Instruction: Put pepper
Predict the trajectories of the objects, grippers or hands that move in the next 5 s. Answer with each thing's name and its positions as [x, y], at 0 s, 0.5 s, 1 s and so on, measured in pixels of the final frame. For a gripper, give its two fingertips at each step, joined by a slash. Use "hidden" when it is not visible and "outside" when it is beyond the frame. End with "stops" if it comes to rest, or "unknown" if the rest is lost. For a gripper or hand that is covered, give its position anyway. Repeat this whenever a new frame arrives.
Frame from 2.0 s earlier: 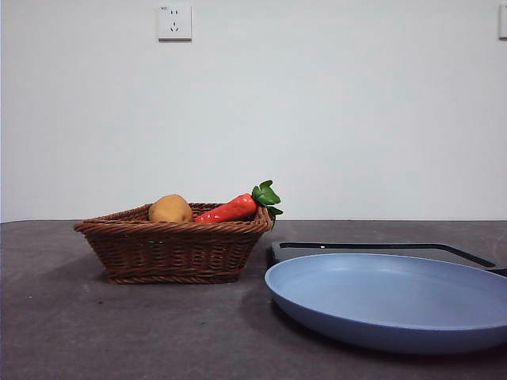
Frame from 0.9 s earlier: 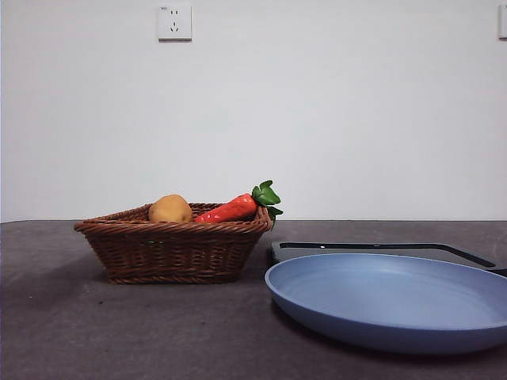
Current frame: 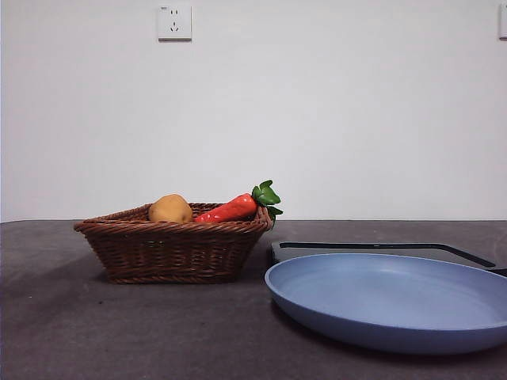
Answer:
blue plate: [399, 302] [399, 302] [399, 302] [394, 301] [413, 192] [418, 82] [420, 57] [420, 56] [419, 64] [374, 129] [312, 170]
green pepper: hidden hidden hidden hidden hidden hidden hidden hidden [182, 190] [209, 117] [260, 131]
left gripper: outside outside outside outside [44, 63]/[82, 22] [129, 157]/[168, 144] [149, 229]/[189, 227] [155, 251]/[185, 251] [162, 216]/[183, 219] [192, 134]/[212, 129] [233, 146]/[255, 144]
right gripper: outside [470, 178]/[505, 180] [445, 271]/[484, 278] [457, 288]/[470, 291] [494, 171]/[500, 176] outside outside outside outside [425, 157]/[434, 165] [400, 158]/[410, 167]

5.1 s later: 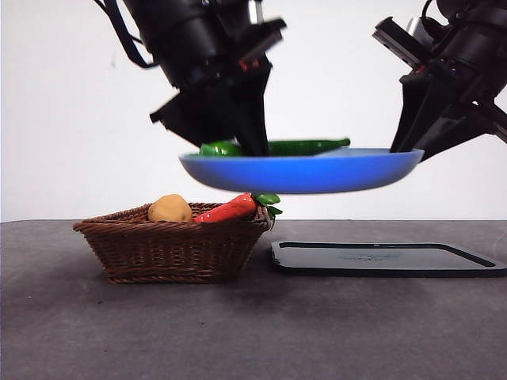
blue plate: [301, 170] [306, 176] [307, 169] [369, 175] [369, 233] [376, 245] stops
green pepper: [271, 151] [269, 165] [267, 155] [352, 165] [357, 225] [364, 237] stops
left gripper: [240, 165]/[263, 165] [241, 173]/[271, 172] [229, 98]/[260, 79] outside outside outside outside outside outside outside outside
right gripper: [392, 158]/[402, 168] [394, 161]/[403, 170] [395, 158]/[405, 168] [441, 172]/[447, 180] [432, 234]/[438, 241] [440, 225]/[452, 234] [444, 168]/[471, 180] outside outside outside outside

